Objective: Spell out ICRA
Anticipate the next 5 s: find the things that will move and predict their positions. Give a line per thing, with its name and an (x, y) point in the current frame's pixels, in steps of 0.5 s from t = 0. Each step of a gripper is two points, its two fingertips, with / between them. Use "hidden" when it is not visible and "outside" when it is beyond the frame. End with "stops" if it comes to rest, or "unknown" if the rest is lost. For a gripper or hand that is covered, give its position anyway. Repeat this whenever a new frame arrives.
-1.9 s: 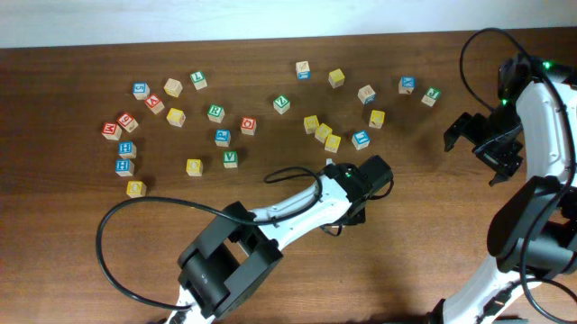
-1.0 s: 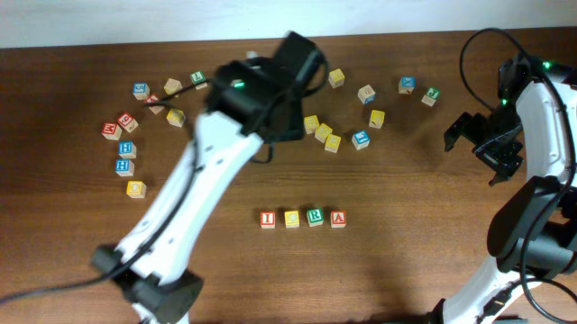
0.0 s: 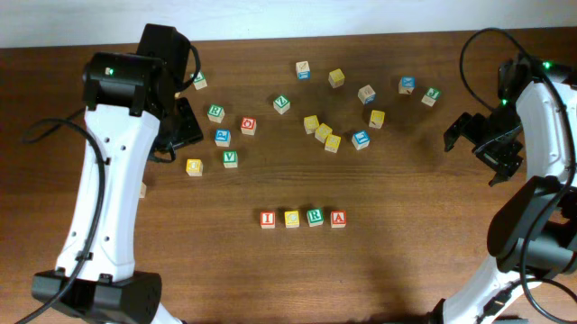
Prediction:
green letter R block: (315, 217) (315, 217) (315, 217) (315, 217) (315, 217) (315, 217) (315, 217) (310, 217) (305, 217) stops
red letter A block: (338, 219) (338, 219) (338, 219) (338, 219) (338, 219) (338, 219) (338, 219) (328, 218) (318, 218) (318, 220) (319, 223)
robot's left gripper: (155, 151)/(187, 139) (157, 188)/(198, 176) (196, 172)/(196, 172) (203, 197)/(203, 197) (186, 200)/(186, 200) (234, 220)/(234, 220) (249, 226)/(249, 226) (254, 222)/(254, 222) (259, 223)/(259, 223) (264, 226)/(265, 225) (257, 232)/(257, 232)
robot's right gripper: (447, 151)/(485, 179) (447, 151)/(485, 180) (447, 151)/(485, 179) (418, 141)/(449, 168) (431, 197)/(446, 200) (390, 222)/(391, 222) (350, 222)/(350, 222) (339, 220)/(339, 220) (327, 213)/(327, 213) (326, 219)/(326, 219) (338, 211)/(338, 211)

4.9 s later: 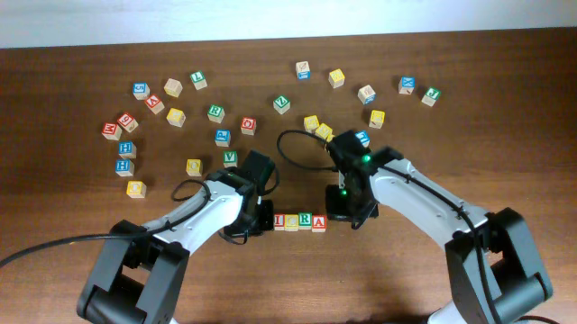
robot's left gripper: (259, 231)/(259, 231) (247, 227)/(247, 227) (247, 227)/(247, 227) (247, 227)/(247, 227) (248, 225)/(248, 225) (265, 226)/(265, 226) (267, 230)/(267, 230) (240, 234)/(240, 234) (189, 235)/(189, 235) (178, 238)/(178, 238) (178, 238)/(178, 238)
robot's right gripper: (338, 217)/(338, 217) (303, 202)/(303, 202) (300, 210)/(300, 210) (301, 212)/(301, 212) (320, 191)/(320, 191) (335, 224)/(335, 224) (327, 227)/(328, 227) (333, 252)/(333, 252) (306, 239)/(306, 239) (306, 246)/(306, 246) (305, 246)/(305, 246)

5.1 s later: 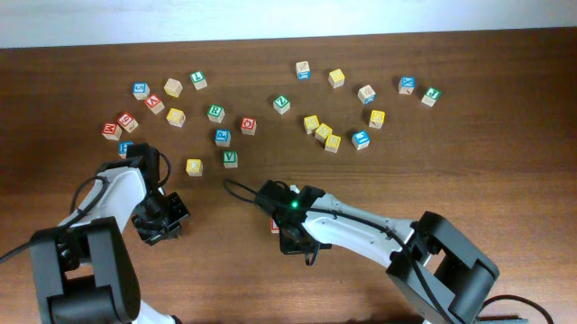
robot's left gripper: (178, 238)/(178, 238) (178, 238)/(178, 238) (178, 238)/(178, 238) (178, 238)/(178, 238) (210, 236)/(210, 236) (255, 227)/(255, 227) (266, 222)/(266, 222) (265, 223)/(265, 223) (259, 224)/(259, 224) (244, 218)/(244, 218) (186, 246)/(235, 236)
robot's right gripper: (305, 245)/(305, 245) (303, 241)/(303, 241) (305, 244)/(305, 244) (312, 239)/(312, 239) (345, 219)/(345, 219) (336, 216)/(336, 216) (326, 221)/(327, 221) (325, 222)/(325, 222) (324, 222)/(324, 222) (349, 221)/(350, 221) (379, 254)/(427, 254)

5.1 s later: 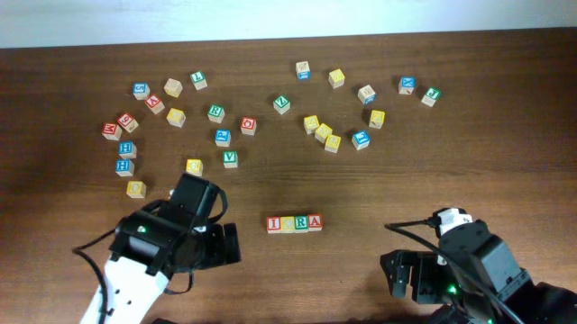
robot's left gripper: (184, 257)/(233, 247) (184, 259)/(233, 249) (184, 259)/(233, 248) (184, 259)/(233, 248) (184, 259)/(233, 248) (184, 259)/(233, 248) (184, 259)/(233, 248) (184, 259)/(233, 248) (184, 260)/(233, 249) (186, 191)/(234, 193) (145, 199)/(198, 200)
robot's right gripper: (383, 260)/(431, 261) (383, 260)/(431, 261) (415, 234)/(463, 253) (405, 210)/(451, 210) (394, 197)/(440, 189) stops

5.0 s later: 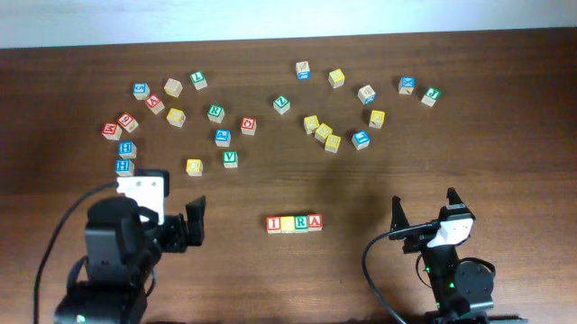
robot's left gripper: (145, 199)/(198, 200) (142, 212)/(194, 213) (145, 205)/(195, 205) (141, 206)/(190, 204) stops

